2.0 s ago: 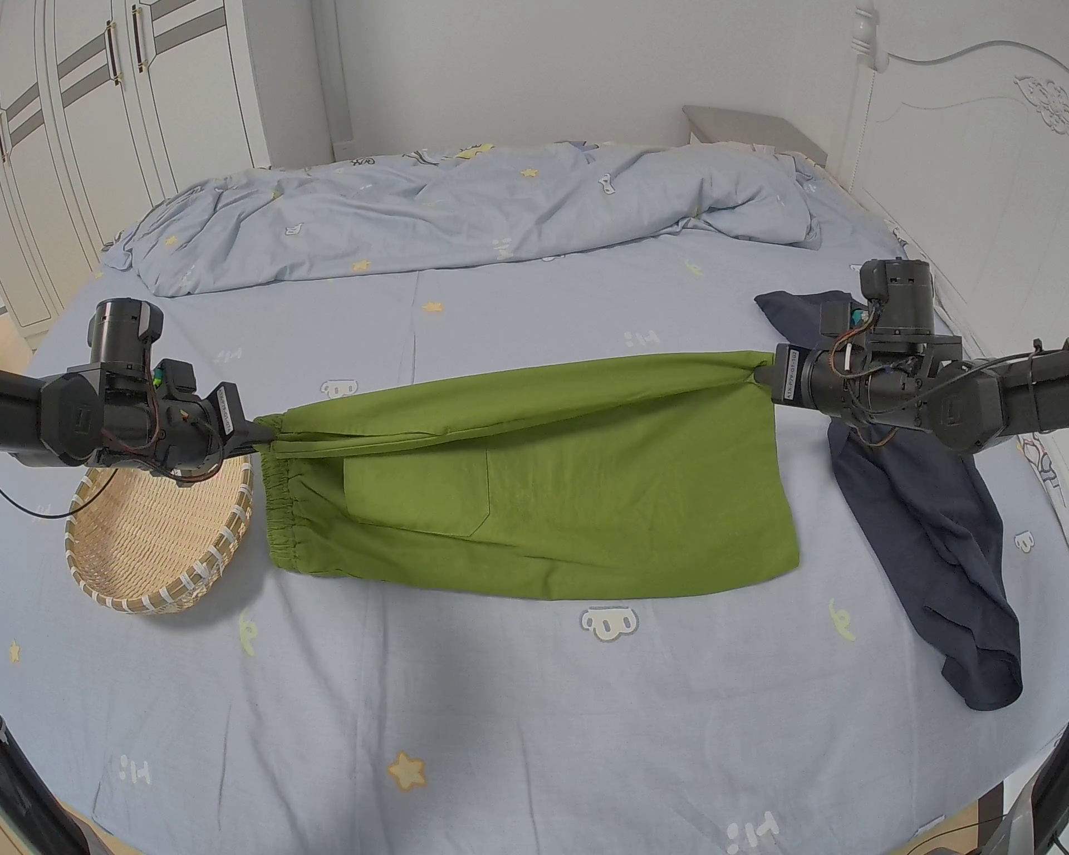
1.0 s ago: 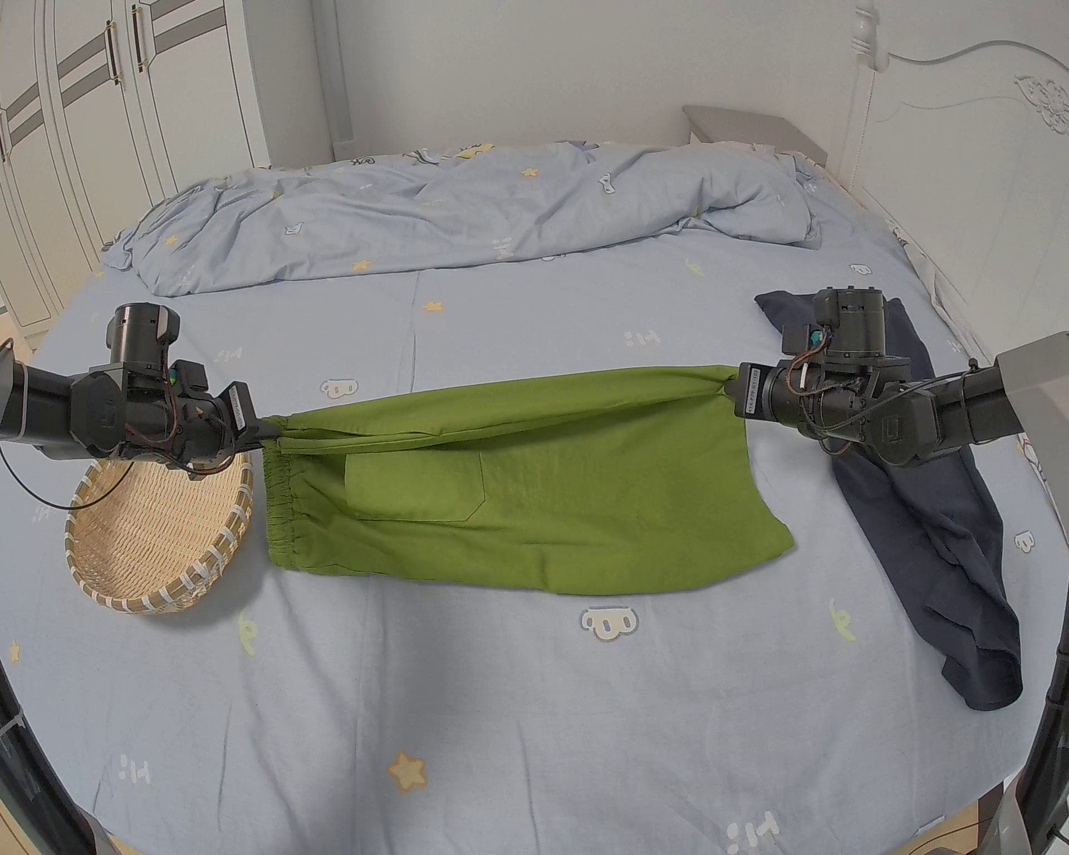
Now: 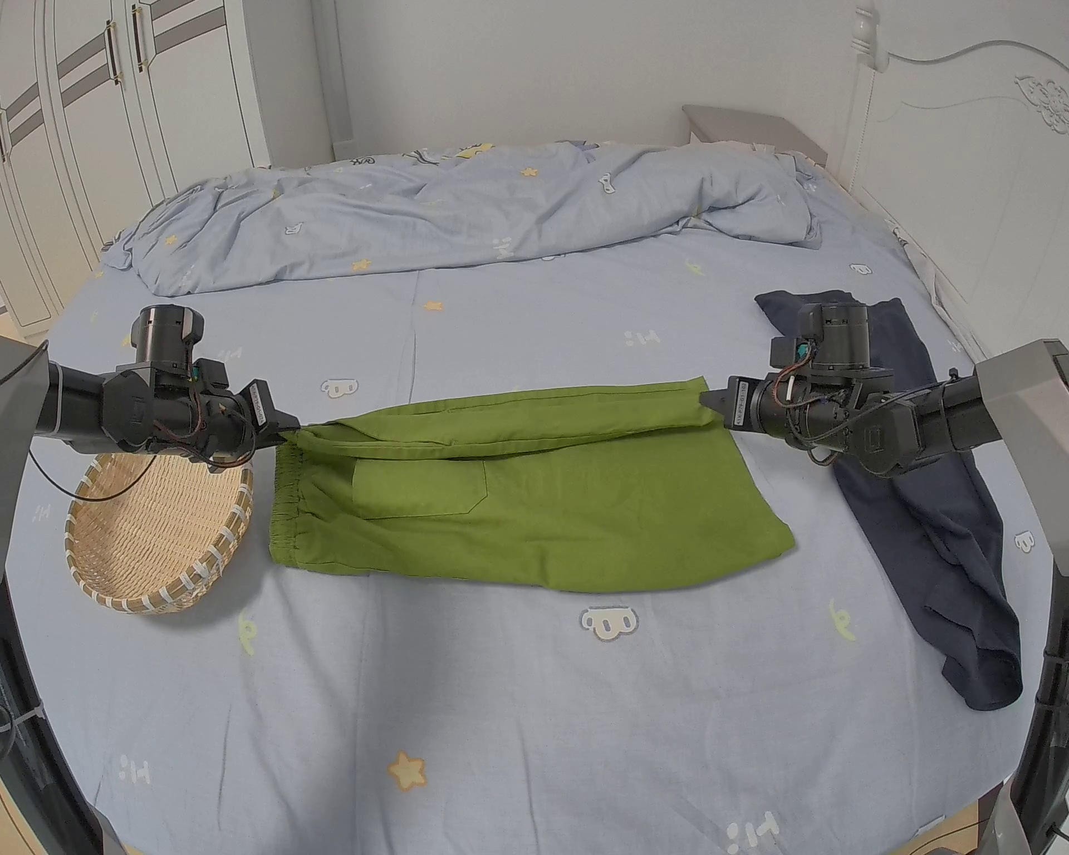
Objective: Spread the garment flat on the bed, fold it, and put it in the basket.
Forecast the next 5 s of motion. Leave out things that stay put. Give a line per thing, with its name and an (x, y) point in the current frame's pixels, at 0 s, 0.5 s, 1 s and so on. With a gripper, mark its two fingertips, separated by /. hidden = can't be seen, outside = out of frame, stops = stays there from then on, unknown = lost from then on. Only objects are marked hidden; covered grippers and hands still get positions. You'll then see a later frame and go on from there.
woven wicker basket: (159, 511) (159, 511) (159, 511) (159, 511) (159, 511) (159, 511) (145, 511) (133, 515) stops
robot's left gripper: (285, 432)/(298, 423) (295, 445)/(350, 407) (310, 393)/(357, 347) (297, 364)/(345, 311) (300, 453)/(361, 414) (294, 488)/(359, 464) (275, 483)/(337, 457) (284, 492)/(339, 457) (299, 500)/(343, 458) (311, 498)/(332, 474) (310, 473)/(316, 465)
robot's right gripper: (703, 397)/(739, 402) (688, 398)/(752, 405) (690, 402)/(754, 410) (714, 399)/(776, 412) (752, 378)/(806, 405) (763, 373)/(816, 401) (758, 379)/(811, 406) (759, 380)/(812, 407) (763, 386)/(816, 413) (766, 391)/(819, 418) (769, 413)/(818, 442)

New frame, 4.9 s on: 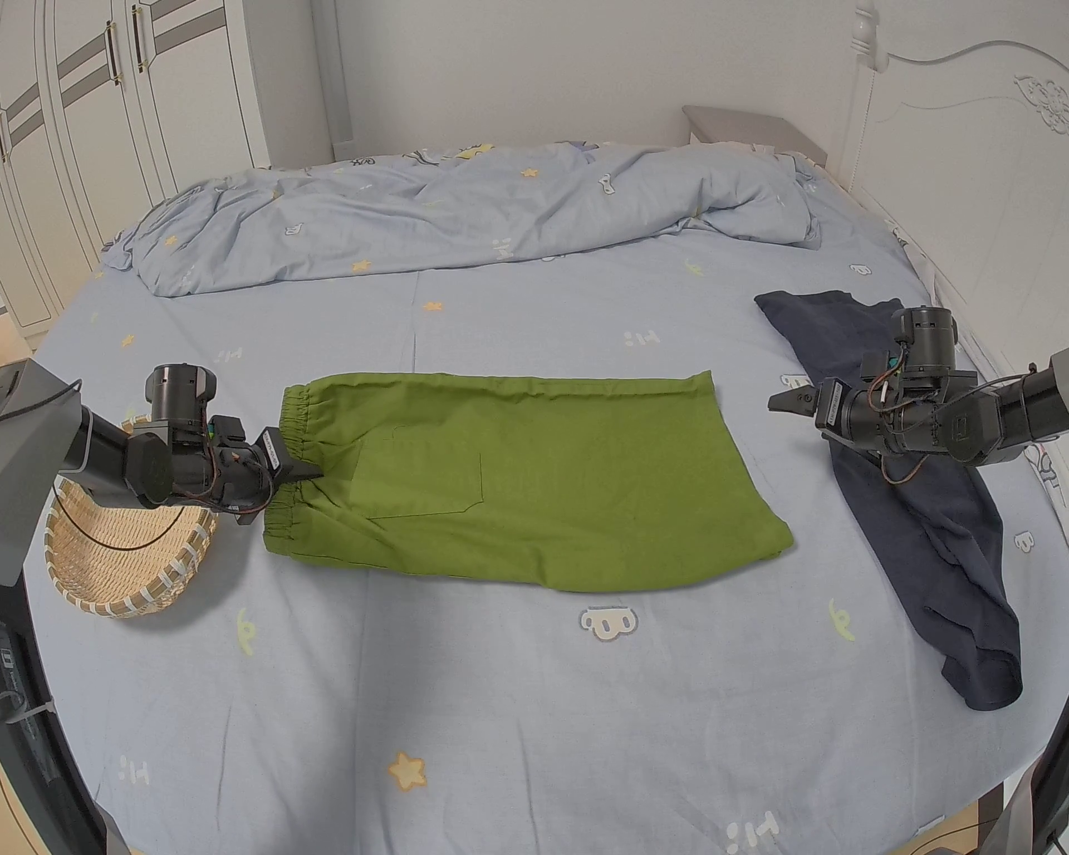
green shorts: (518, 479) (513, 474) (511, 475) (510, 476) (512, 477) (516, 478) (519, 479) (531, 571) (534, 680) (521, 687) (484, 691)
robot's left gripper: (312, 477)/(319, 470) (304, 461)/(311, 453) (303, 457)/(310, 449) (303, 457)/(310, 449) (302, 457)/(309, 449) (302, 457)/(309, 449) (298, 475)/(306, 467) (291, 574)/(300, 568) (275, 675)/(284, 671) (268, 676)/(277, 672) (236, 655)/(245, 653)
robot's right gripper: (771, 405)/(823, 433) (746, 452)/(791, 482) (714, 479)/(758, 511) (699, 494)/(745, 525) (701, 493)/(747, 525) (742, 496)/(745, 498) (760, 470)/(764, 473) (792, 557)/(795, 559) (818, 688)/(821, 689) (794, 694)/(835, 703) (801, 577)/(850, 592)

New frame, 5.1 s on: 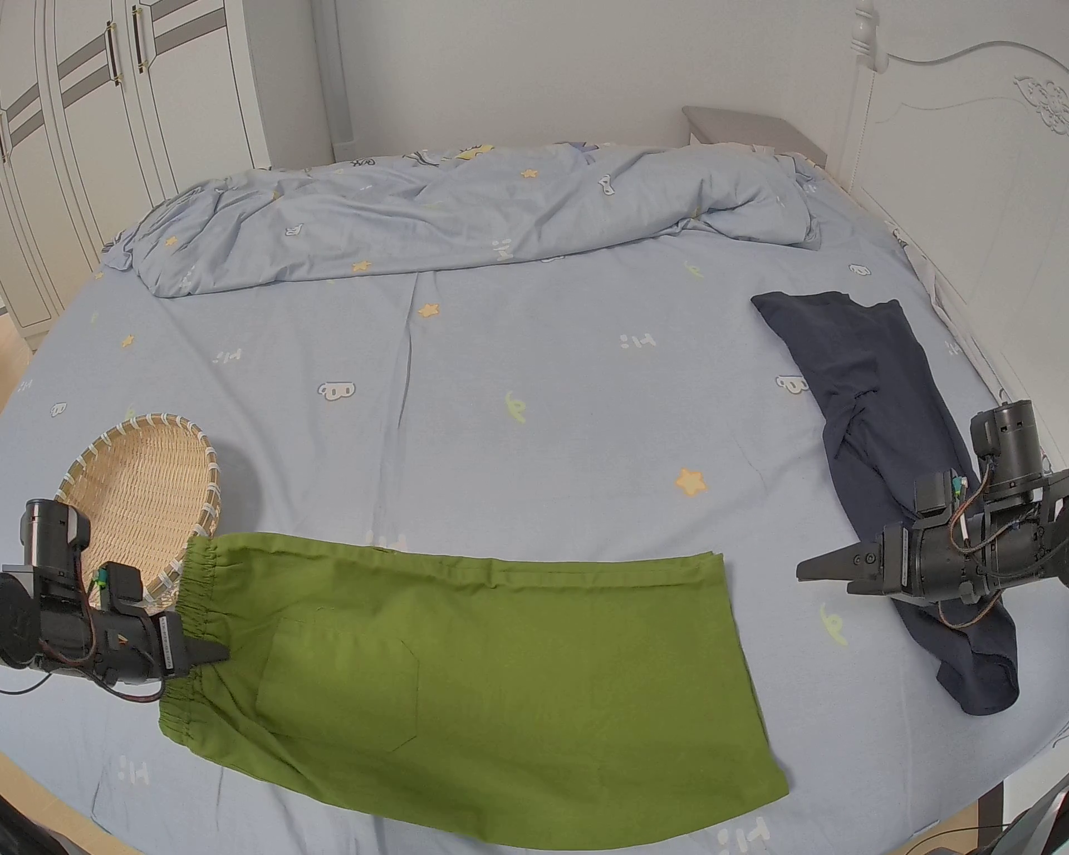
green shorts: (476, 691) (458, 688) (515, 667) (564, 679) (586, 693) (588, 701) (590, 701) (598, 701) (611, 700) (620, 699) (619, 697)
robot's left gripper: (218, 651)/(226, 649) (208, 629)/(218, 626) (339, 563)/(357, 559) (533, 597)/(556, 591) (580, 611)/(698, 571) (563, 610)/(676, 553) (399, 623)/(469, 591) (405, 625)/(469, 595) (445, 642)/(512, 618) (487, 679)/(560, 664) (515, 673)/(589, 649)
robot's right gripper: (800, 573)/(849, 588) (802, 577)/(851, 589) (817, 570)/(866, 582) (819, 569)/(870, 580) (819, 572)/(869, 582) (811, 582)/(862, 590) (679, 671)/(742, 644) (586, 781)/(658, 743) (641, 782)/(708, 754) (651, 767)/(714, 745) (652, 764)/(714, 742)

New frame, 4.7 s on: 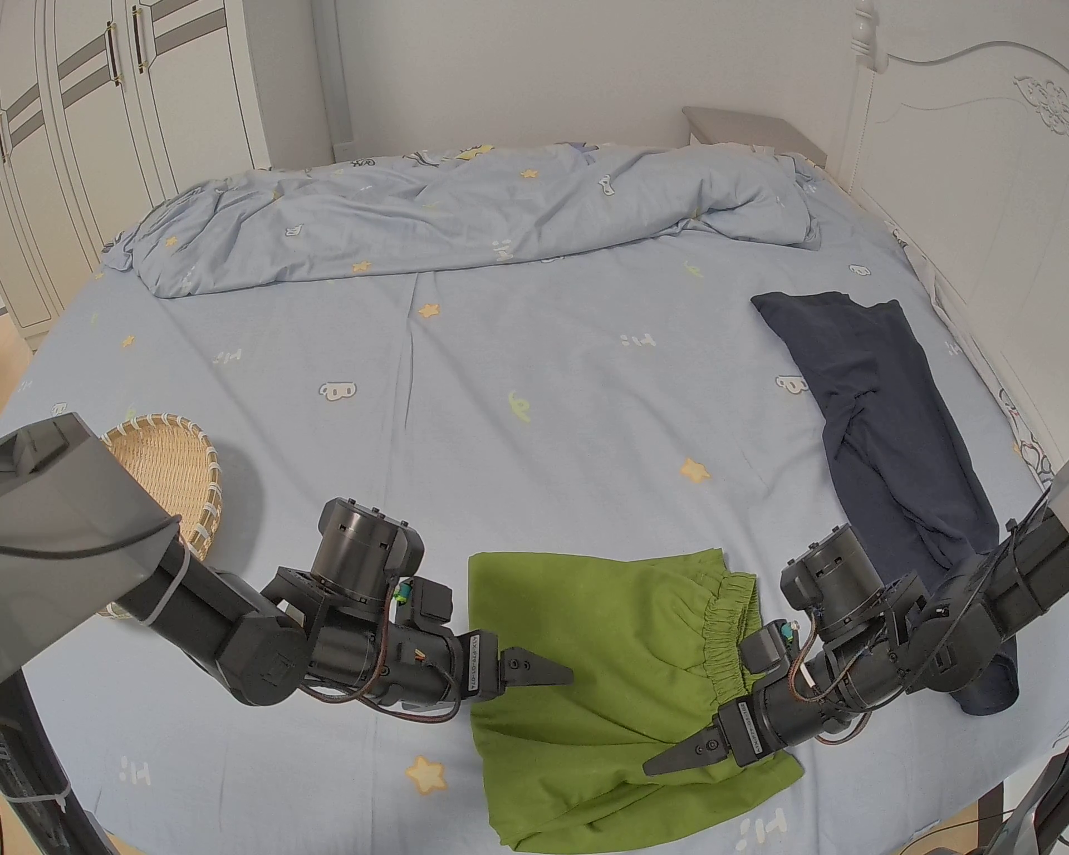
green shorts: (621, 698) (618, 696) (592, 687) (478, 646) (434, 626) (454, 647) (451, 643) (414, 589) (345, 498) (292, 446) (266, 453)
woven wicker basket: (132, 516) (132, 516) (132, 516) (132, 516) (140, 518) (192, 525) (235, 532) (247, 538) stops
robot's left gripper: (495, 688)/(569, 673) (527, 678)/(586, 659) (525, 668)/(532, 666) (415, 606)/(423, 602) (381, 578)/(388, 574) (404, 598)/(412, 595) (411, 601)/(419, 600) (393, 550)/(402, 555) (325, 468)/(334, 472) (240, 365)/(247, 366) (205, 374)/(212, 373)
robot's right gripper: (652, 765)/(714, 744) (651, 763)/(714, 742) (657, 731)/(720, 712) (720, 563)/(776, 577) (750, 546)/(803, 564) (751, 545)/(804, 564) (748, 551)/(801, 567) (756, 545)/(808, 560) stops

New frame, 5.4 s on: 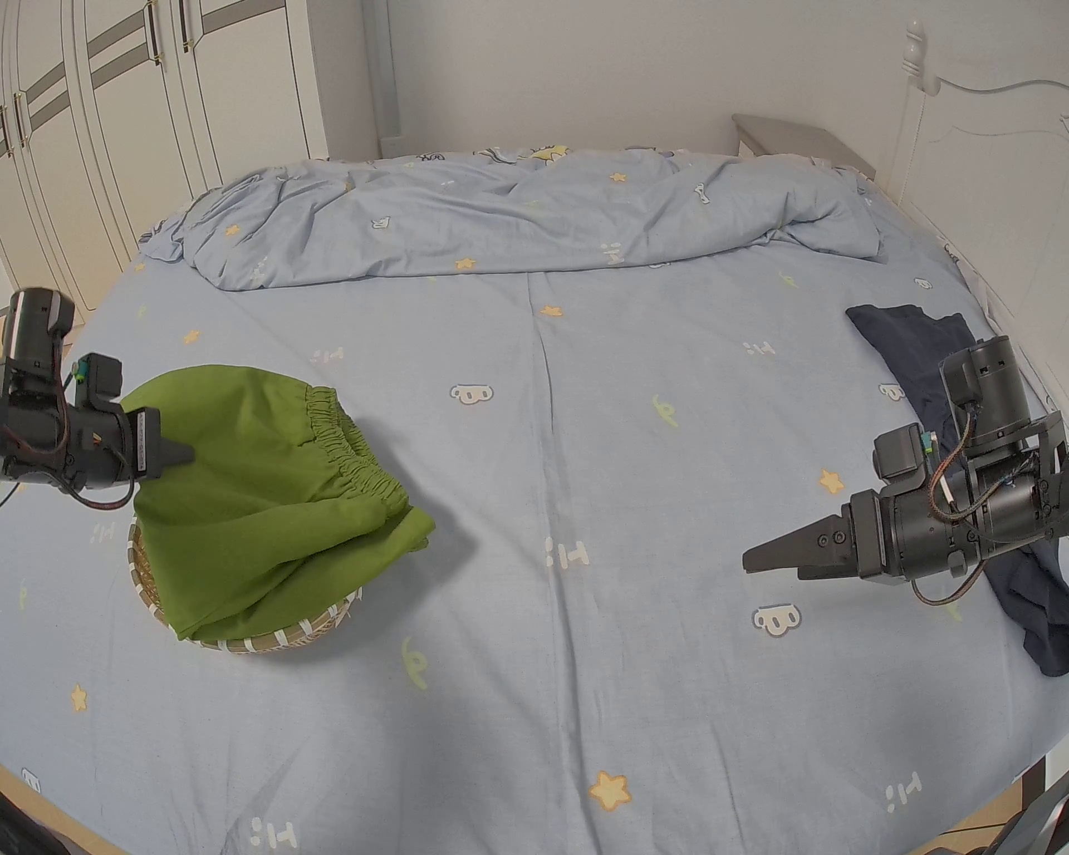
green shorts: (264, 499) (262, 513) (259, 521) stops
robot's left gripper: (185, 453)/(191, 452) (199, 530)/(205, 528) (199, 547)/(205, 546) (173, 548)/(228, 538) (133, 503)/(196, 492) (72, 545)/(139, 544) (64, 705)/(138, 753) (73, 744)/(148, 803) (52, 723)/(130, 764) stops
robot's right gripper: (747, 563)/(800, 573) (745, 567)/(799, 576) (744, 570)/(797, 578) (743, 570)/(797, 579) (749, 565)/(804, 575) (901, 568)/(945, 549) (1020, 733)/(1058, 674) (1023, 728)/(1066, 671) (1005, 698)/(1068, 657) (1003, 700)/(1060, 668) (989, 715)/(1047, 672)

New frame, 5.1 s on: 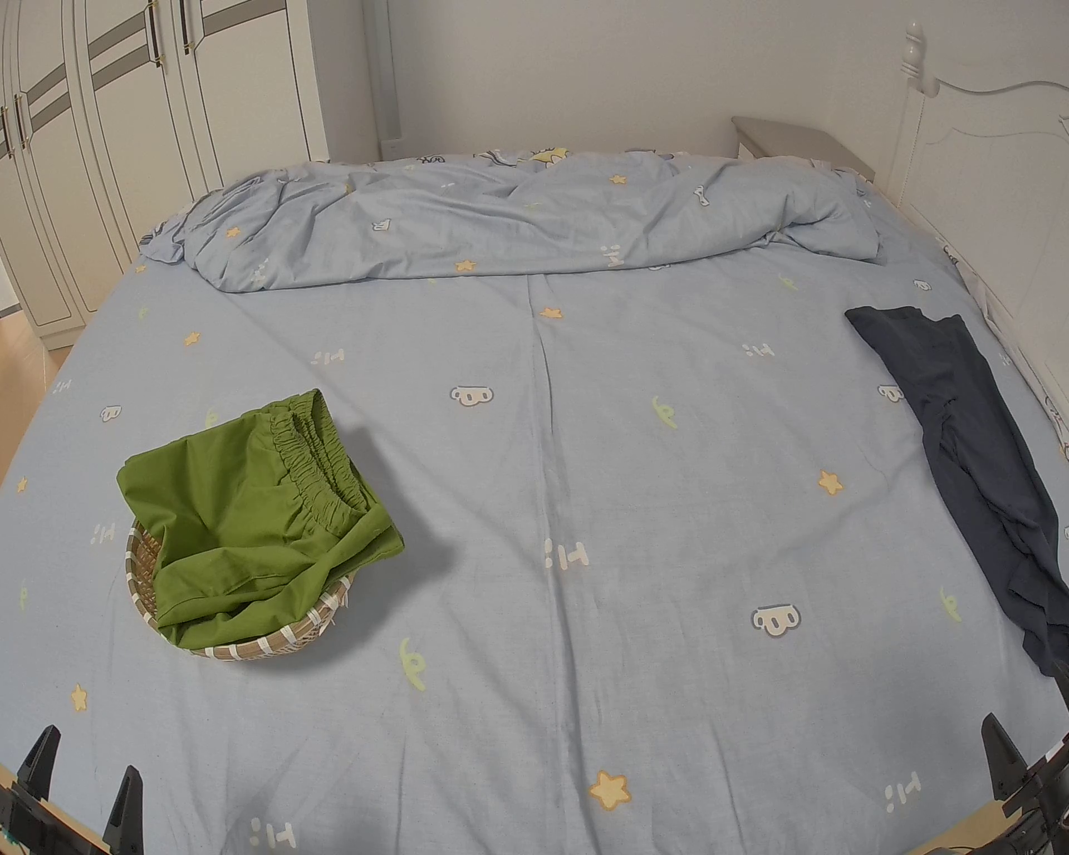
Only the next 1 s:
robot's right gripper: (987, 718)/(1051, 665) (1014, 686)/outside (988, 719)/(1046, 684)

